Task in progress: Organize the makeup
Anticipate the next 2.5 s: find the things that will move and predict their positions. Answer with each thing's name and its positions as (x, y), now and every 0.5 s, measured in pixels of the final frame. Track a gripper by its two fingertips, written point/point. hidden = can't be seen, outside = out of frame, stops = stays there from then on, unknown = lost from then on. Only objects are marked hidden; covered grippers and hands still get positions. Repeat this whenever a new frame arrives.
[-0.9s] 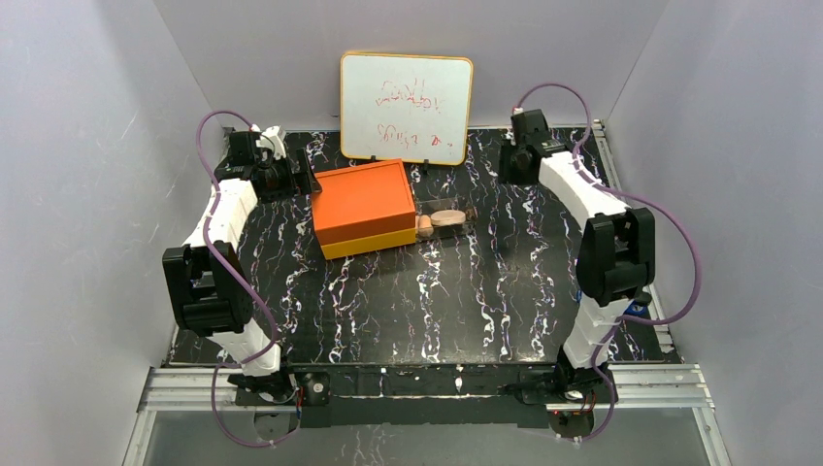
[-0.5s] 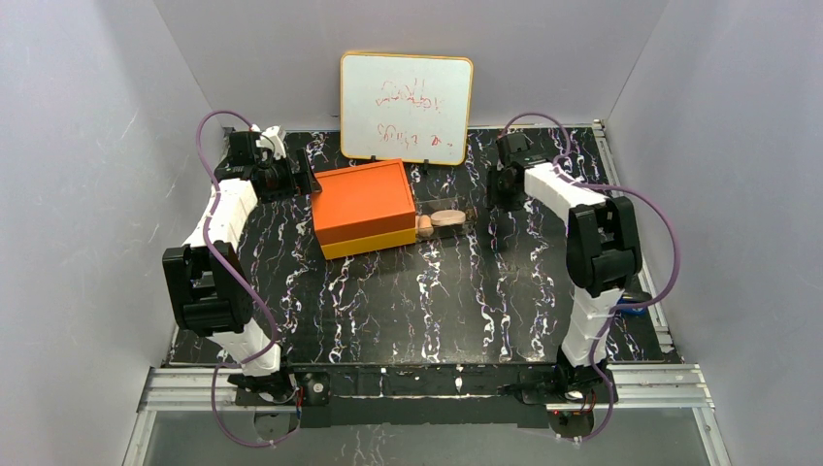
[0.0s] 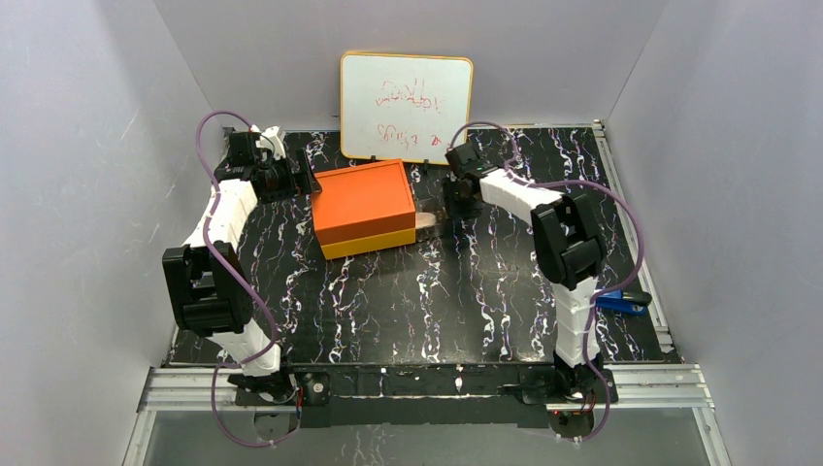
robot's left gripper: (290, 196)/(321, 189) (290, 196)/(321, 189) (290, 196)/(320, 189) (277, 188)/(310, 180) (245, 132)/(286, 128) (252, 139)/(292, 135)
robot's right gripper: (449, 219)/(463, 218) (425, 226)/(439, 223) (411, 229)/(426, 228) (451, 208)/(481, 208) (462, 185)/(496, 185) (466, 177)/(501, 175)

